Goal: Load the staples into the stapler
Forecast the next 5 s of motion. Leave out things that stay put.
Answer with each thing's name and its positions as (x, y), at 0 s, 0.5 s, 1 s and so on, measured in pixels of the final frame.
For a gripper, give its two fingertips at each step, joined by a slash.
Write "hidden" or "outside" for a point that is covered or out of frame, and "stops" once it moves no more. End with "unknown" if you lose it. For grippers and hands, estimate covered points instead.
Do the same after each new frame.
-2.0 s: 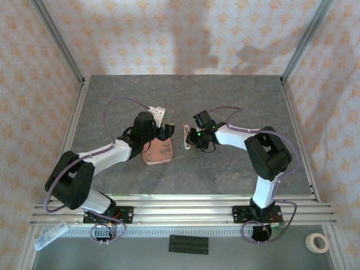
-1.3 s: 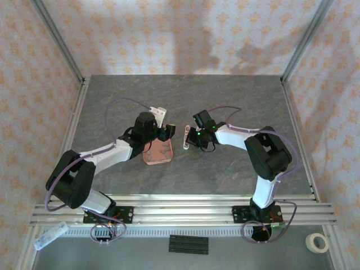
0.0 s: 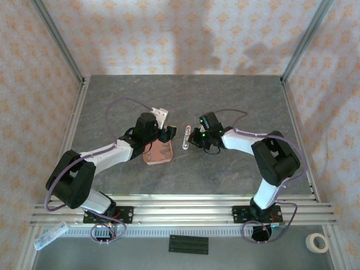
metal staple strip: hidden hidden hidden hidden (214, 157) (214, 157) (214, 157) (214, 157) (215, 154) hidden (200, 145)
robot's left gripper: (164, 123)/(174, 127) (166, 123)/(177, 128) (172, 123)/(182, 128) (172, 122)/(182, 128) (172, 122)/(182, 128) (169, 127)/(180, 132) (169, 128)/(179, 133) (168, 127)/(179, 133) (168, 127)/(179, 133) (168, 128)/(179, 133) (165, 126)/(176, 130)
robot's right gripper: (189, 141)/(190, 141) (206, 141)/(207, 141) (213, 151)/(214, 152) (214, 155)/(215, 155) (218, 153)/(222, 155) (217, 152)/(222, 154) (213, 154)/(218, 155) (214, 156)/(218, 157) (215, 156)/(217, 156) (210, 139)/(212, 140) (204, 139)/(206, 139)

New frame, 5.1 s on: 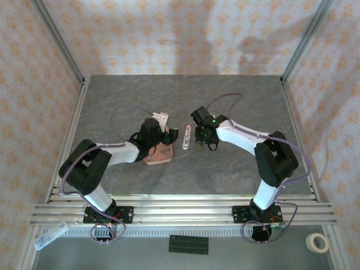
robot's left gripper: (166, 126)/(177, 130) (166, 126)/(176, 129) (166, 126)/(176, 129) (166, 126)/(176, 129) (165, 126)/(176, 129) (165, 126)/(175, 129) (165, 126)/(175, 129) (169, 122)/(179, 126) (174, 113)/(183, 120) (172, 115)/(182, 122) (172, 116)/(181, 122)

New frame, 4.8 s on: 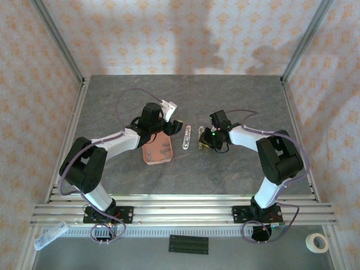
robot's left gripper: (172, 116)/(181, 122) (169, 117)/(179, 123) (154, 122)/(166, 127) (131, 134)/(144, 132) (121, 143)/(132, 136) (121, 144)/(131, 138) (120, 144)/(131, 137) (120, 144)/(131, 138) (121, 142)/(132, 136) (120, 140)/(131, 134) (118, 139)/(130, 134)
robot's right gripper: (201, 142)/(204, 143) (202, 142)/(206, 144) (188, 133)/(193, 133) (168, 136)/(173, 132) (159, 141)/(163, 136) (162, 147)/(165, 141) (163, 145)/(166, 139) (164, 146)/(166, 142) (165, 147)/(167, 144) (165, 146)/(166, 144) (153, 138)/(155, 136)

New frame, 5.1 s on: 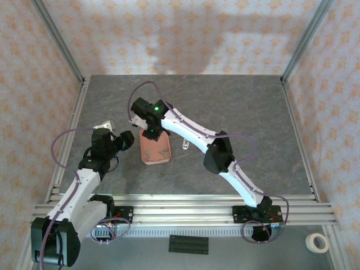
robot's left gripper: (118, 139)/(130, 134) (129, 134)/(140, 132) (138, 136)/(149, 135) (148, 138)/(158, 139) (150, 140)/(159, 142) (150, 140)/(159, 142) (150, 140)/(159, 142) (150, 140)/(159, 142) (150, 136)/(160, 138) (153, 136)/(163, 138) (147, 132)/(157, 133)
robot's right gripper: (153, 136)/(154, 134) (176, 144)/(178, 142) (198, 160)/(200, 159) (200, 164)/(202, 164) (197, 164)/(203, 164) (197, 165)/(203, 165) (199, 165)/(203, 165) (200, 166)/(202, 166) (198, 144)/(200, 144) (187, 137)/(189, 138) (187, 138)/(189, 138)

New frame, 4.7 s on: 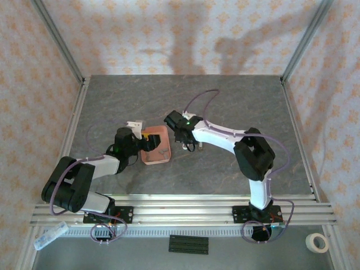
robot's left gripper: (150, 135)/(160, 136) (148, 132)/(158, 133) (147, 131)/(158, 132) (147, 131)/(158, 132) (147, 131)/(158, 132) (148, 131)/(158, 132) (150, 128)/(160, 129) (165, 122)/(175, 127) (181, 122)/(186, 132) (188, 123)/(187, 134) (191, 123)/(190, 134)
robot's right gripper: (186, 136)/(187, 137) (186, 138)/(188, 139) (186, 139)/(188, 140) (187, 141)/(188, 141) (185, 141)/(189, 142) (186, 138)/(191, 139) (193, 134)/(198, 136) (204, 128)/(209, 130) (205, 131)/(212, 133) (211, 137)/(218, 139) (213, 140)/(221, 141)

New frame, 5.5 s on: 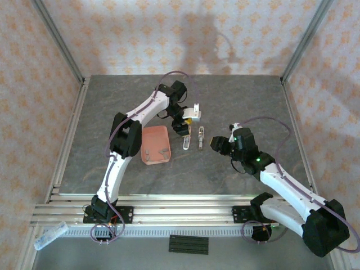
robot's left gripper: (191, 124)/(189, 134) (189, 127)/(188, 137) (190, 128)/(188, 138) (190, 133)/(187, 143) (187, 138)/(185, 148) (173, 127)/(180, 140) (160, 132)/(172, 140) (160, 130)/(172, 138) (160, 130)/(172, 138) (160, 131)/(172, 139) (165, 125)/(177, 133)
robot's right gripper: (213, 140)/(221, 142) (213, 141)/(220, 142) (214, 141)/(220, 142) (215, 142)/(221, 143) (215, 142)/(221, 144) (211, 140)/(217, 142) (191, 140)/(198, 142) (186, 138)/(192, 141) (186, 143)/(189, 144) (187, 143)/(190, 144) (188, 138)/(193, 140)

